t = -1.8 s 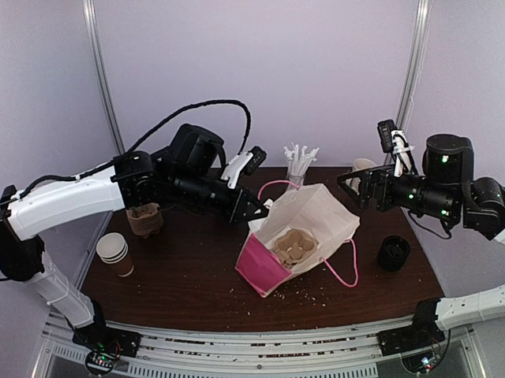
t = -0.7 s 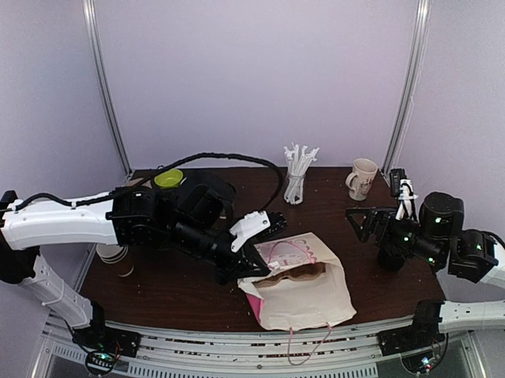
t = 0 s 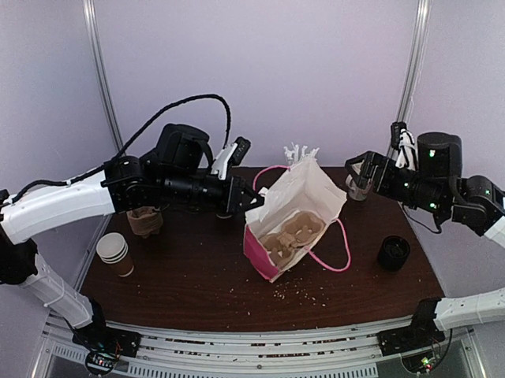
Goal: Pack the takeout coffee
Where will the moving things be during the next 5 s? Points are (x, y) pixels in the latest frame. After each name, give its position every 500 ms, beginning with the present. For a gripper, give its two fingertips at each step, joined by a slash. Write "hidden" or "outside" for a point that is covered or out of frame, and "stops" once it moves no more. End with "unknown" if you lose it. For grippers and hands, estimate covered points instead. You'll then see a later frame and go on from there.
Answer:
pink and white paper bag: (292, 219) (284, 226) (279, 229) (277, 229) (277, 229) (277, 230) (277, 230) (276, 231) (273, 226) (270, 240) (268, 218)
brown pulp cup carrier: (290, 239) hidden (275, 247) (274, 247) (274, 247) (272, 247) (270, 247) (269, 248) (268, 244) (265, 251) (261, 236)
robot's left gripper: (262, 203)/(263, 203) (261, 210)/(261, 210) (253, 212)/(253, 212) (248, 213)/(248, 212) (247, 213)/(247, 213) (247, 213)/(247, 213) (247, 210)/(259, 203) (239, 212)/(260, 211) (246, 210)/(247, 210) (248, 225)/(249, 225) (250, 195)/(251, 194)
robot's right gripper: (347, 163)/(375, 175) (331, 182)/(359, 194) (319, 193)/(344, 207) (329, 191)/(350, 206) (305, 205)/(327, 215) (299, 213)/(312, 217) (304, 209)/(304, 209) (304, 209)/(304, 209) (300, 206)/(300, 206) (297, 217)/(297, 217) (298, 186)/(298, 186)

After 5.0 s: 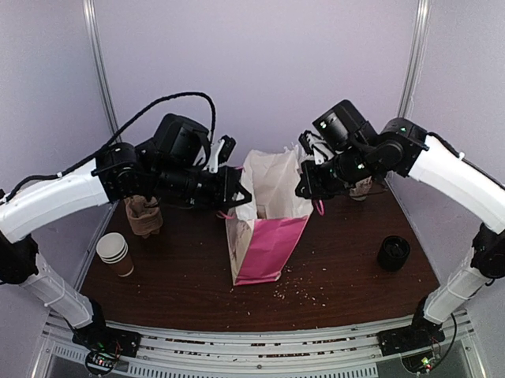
pink and white paper bag: (268, 216) (267, 238) (270, 221) (265, 246) (273, 236) (270, 229) (262, 226) (262, 232) (274, 228) (281, 227) (257, 214)
brown pulp cup carrier: (260, 234) hidden (267, 228) hidden (267, 249) (267, 244) (266, 239) (270, 239) (273, 237) (269, 234) (262, 230)
robot's left gripper: (250, 201)/(250, 201) (256, 197)/(256, 197) (255, 226)/(255, 226) (251, 231)/(252, 231) (251, 224)/(252, 224) (249, 216)/(250, 216) (237, 209)/(237, 210) (240, 217)/(241, 217) (249, 221)/(249, 221) (257, 225)/(257, 226) (234, 204)/(235, 205)
robot's right gripper: (298, 194)/(298, 194) (293, 175)/(293, 175) (290, 205)/(290, 205) (291, 221)/(291, 221) (275, 194)/(308, 197) (320, 152)/(349, 161) (347, 192)/(376, 198) (325, 218)/(354, 221) (309, 231)/(330, 237) (296, 233)/(314, 241) (302, 231)/(323, 239)

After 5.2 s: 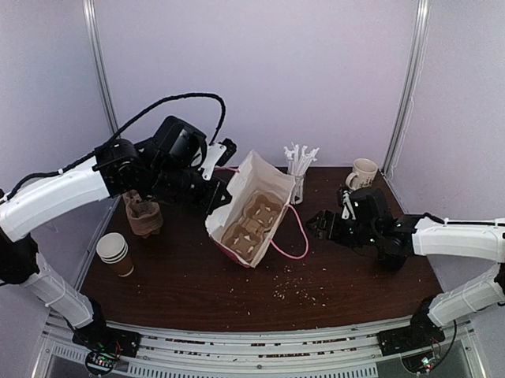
pink and white paper bag: (250, 210) (229, 218) (237, 232) (239, 241) (244, 246) stops
brown pulp cup carrier: (252, 226) (231, 237) (242, 252) (243, 260) (245, 264) stops
robot's left gripper: (228, 199)/(228, 199) (209, 200)/(209, 200) (215, 210)/(216, 210) (207, 222)/(223, 219) (180, 187)/(207, 186) (156, 169)/(183, 163) (189, 187)/(216, 186) (199, 187)/(225, 188) (210, 191)/(232, 191) (211, 193)/(236, 193) (217, 193)/(240, 195)
robot's right gripper: (308, 224)/(330, 231) (323, 208)/(349, 213) (323, 211)/(350, 214) (325, 211)/(352, 215) (326, 201)/(354, 205) (327, 200)/(355, 204) (328, 185)/(357, 192) (327, 185)/(356, 191) stops

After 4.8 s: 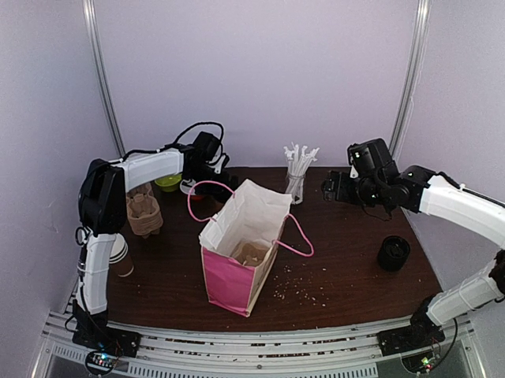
brown coffee cup with black lid: (220, 200) (221, 198) (211, 181) (211, 139) (282, 156) (340, 196) (352, 279) (333, 288) stops
robot's left gripper: (214, 194)/(238, 196) (218, 192)/(238, 194) (205, 180)/(227, 182) (184, 129)/(209, 126) (255, 140)/(287, 146) (324, 177)/(361, 191) (344, 258)/(371, 274) (326, 274)/(350, 288) (324, 278)/(350, 295) (330, 245)/(361, 266) (209, 178)/(247, 183)
robot's right gripper: (323, 186)/(352, 192) (323, 186)/(352, 192) (323, 186)/(352, 192) (327, 184)/(355, 191) (351, 181)/(378, 189) (369, 190)/(397, 198) (378, 192)/(407, 202) (382, 189)/(410, 201) (378, 192)/(405, 204) (369, 196)/(397, 206) (361, 184)/(388, 194)

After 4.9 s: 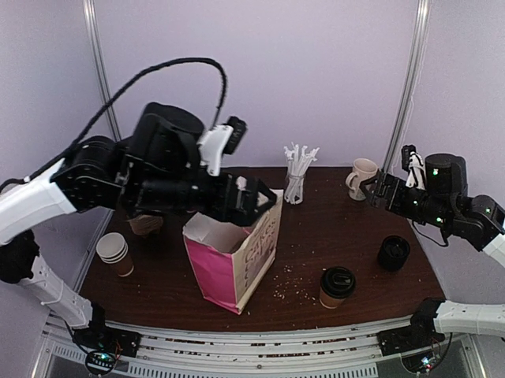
brown coffee cup with black lid: (336, 287) (336, 287) (336, 287) (336, 287) (336, 287) (336, 287) (336, 287) (336, 287) (335, 287) (336, 286) (339, 274)
robot's left gripper: (235, 188)/(274, 198) (183, 179)/(219, 184) (182, 204)/(212, 214) (195, 219)/(217, 230) (200, 225)/(217, 233) stops
robot's right gripper: (362, 184)/(388, 195) (350, 191)/(377, 198) (336, 207)/(364, 210) (336, 219)/(363, 219) (329, 250)/(355, 240) (327, 279)/(355, 261) (327, 286)/(352, 269) (326, 286)/(349, 271) (326, 287)/(349, 272) (327, 286)/(348, 272) (331, 272)/(353, 259)

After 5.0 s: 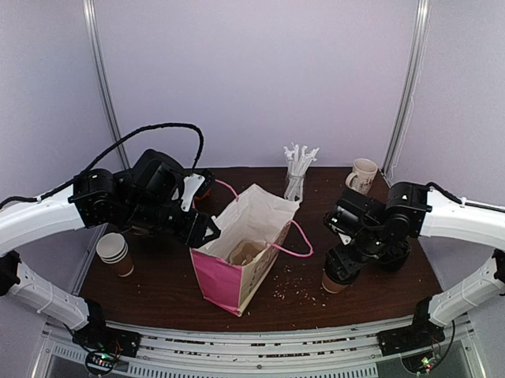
pink and white paper bag: (242, 249) (242, 247) (244, 244) (249, 238) (256, 244) (257, 249) (259, 255) (262, 257) stops
brown pulp cup carrier: (241, 262) (241, 262) (240, 258) (235, 248) (243, 251) (248, 253) (247, 257) (247, 257) hidden hidden hidden
brown coffee cup with black lid: (339, 272) (347, 228) (349, 202) (346, 186) (320, 202) (301, 224) (286, 242) (283, 252) (282, 249) (281, 245) (279, 246)
robot's left gripper: (203, 226)/(218, 234) (205, 221)/(218, 227) (216, 217)/(216, 217) (226, 214)/(226, 214) (243, 224)/(243, 225) (249, 227)/(250, 227) (256, 233)/(256, 233) (260, 235)/(260, 235) (263, 235)/(263, 236) (266, 236)/(266, 237) (267, 241)/(267, 242)
robot's right gripper: (332, 270)/(354, 257) (343, 217)/(369, 211) (352, 196)/(378, 194) (360, 173)/(380, 177) (327, 195)/(346, 194) (311, 218)/(329, 213) (292, 239)/(312, 230) (286, 257)/(307, 246) (286, 249)/(309, 242) (277, 250)/(301, 244) (281, 248)/(305, 243)

